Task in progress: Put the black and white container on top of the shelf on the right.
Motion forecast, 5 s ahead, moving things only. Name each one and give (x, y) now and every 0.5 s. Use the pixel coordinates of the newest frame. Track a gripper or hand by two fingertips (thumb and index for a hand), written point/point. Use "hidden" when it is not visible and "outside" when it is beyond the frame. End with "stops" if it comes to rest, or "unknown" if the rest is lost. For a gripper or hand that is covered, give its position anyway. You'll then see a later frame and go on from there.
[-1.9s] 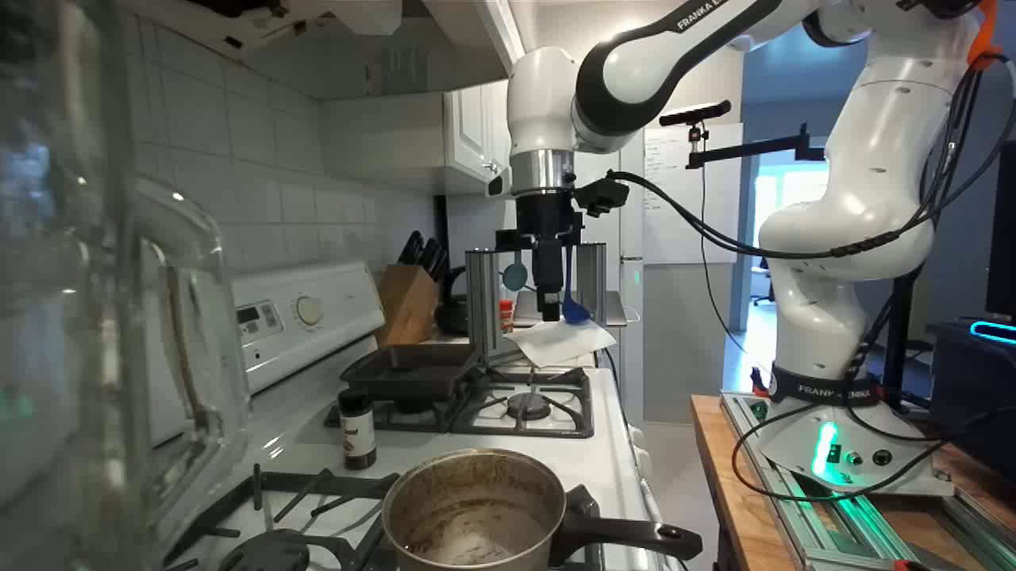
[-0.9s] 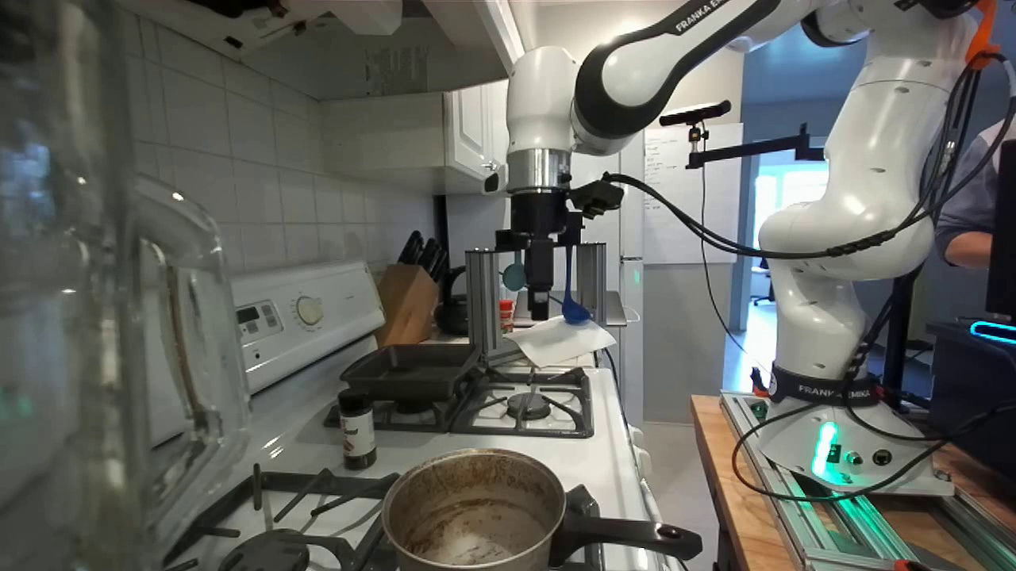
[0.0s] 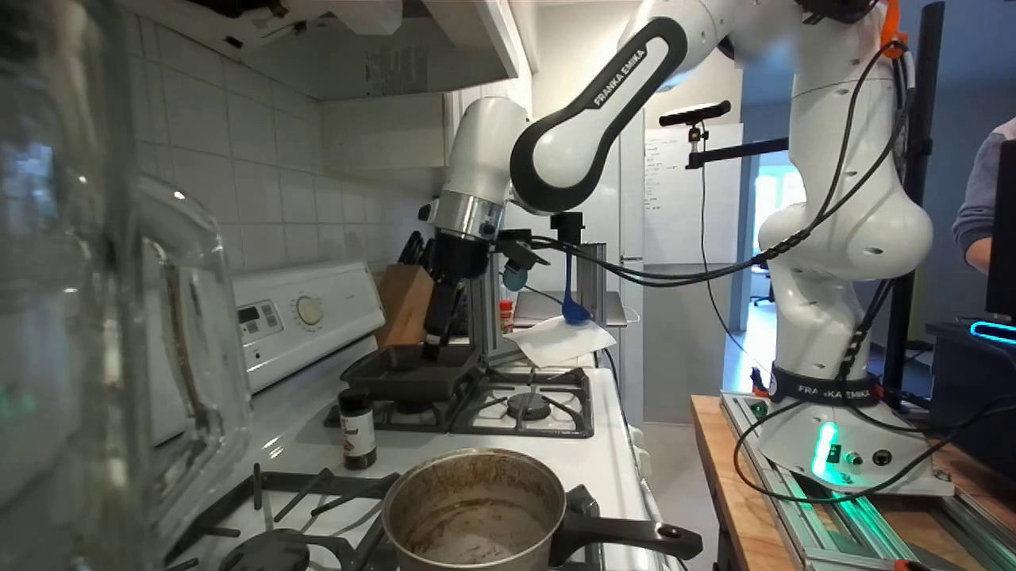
black and white spice container: (357, 430) (357, 430) (357, 430) (357, 430) (356, 430) (349, 431) (360, 412) (397, 383) (448, 359) (497, 335) (517, 286)
gripper: (441, 344)/(430, 359) (405, 357)/(385, 376) (395, 365)/(370, 383) (389, 373)/(363, 392) (371, 399)/(351, 414) (356, 406)/(340, 418) (363, 389)/(344, 398) (414, 371)/(393, 375) (468, 360)/(445, 361) (508, 313)/(485, 314) (528, 268)/(507, 268)

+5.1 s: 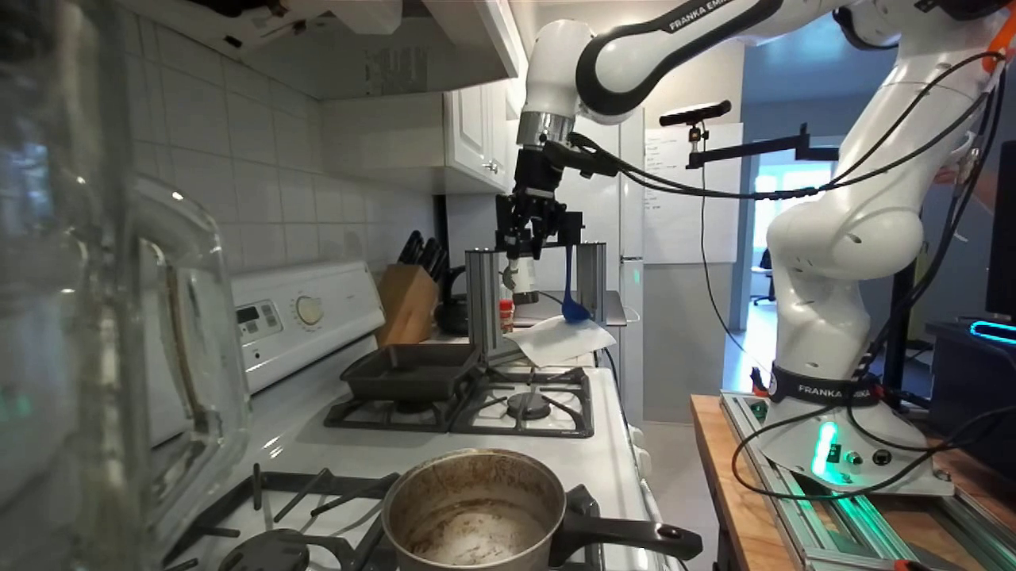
black and white spice container: (522, 273) (534, 261) (548, 249) (552, 242) (556, 234) (559, 220) (556, 224) (548, 221) stops
human hand: outside outside outside outside outside (991, 189)/(973, 200) (973, 189)/(952, 201) (969, 195)/(948, 209) (970, 197)/(950, 211) (972, 198)/(951, 213) outside
gripper: (532, 259)/(512, 259) (543, 248)/(525, 248) (557, 236)/(540, 236) (568, 225)/(551, 225) (567, 225)/(550, 225) (568, 209)/(552, 208) (565, 213)/(549, 213) (557, 209)/(542, 209) (553, 213)/(538, 213) (555, 212)/(536, 213) (563, 205)/(535, 206)

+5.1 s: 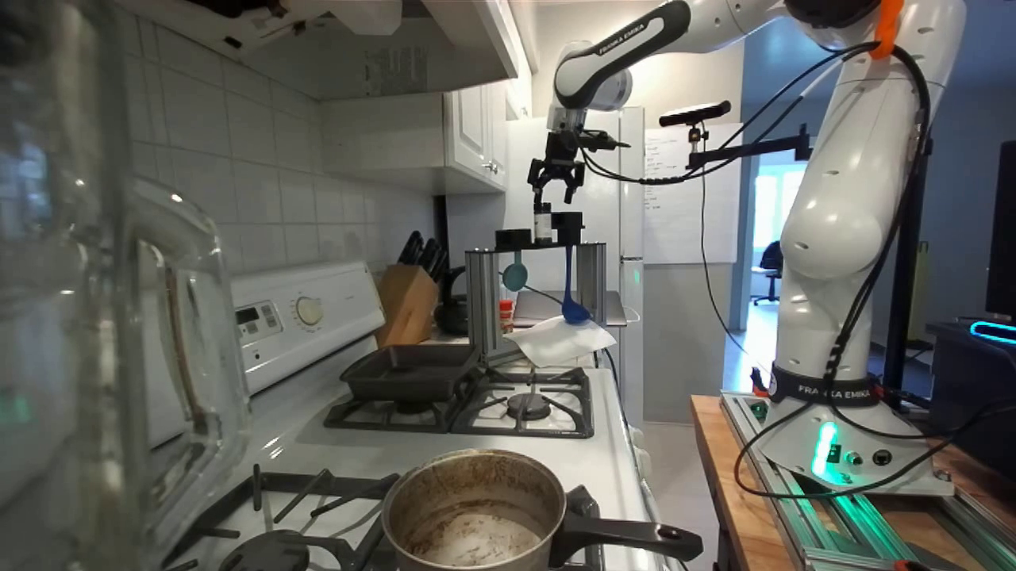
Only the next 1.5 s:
gripper: (567, 202)/(539, 203) (580, 193)/(559, 191) (598, 217)/(586, 216) (601, 247)/(593, 251)

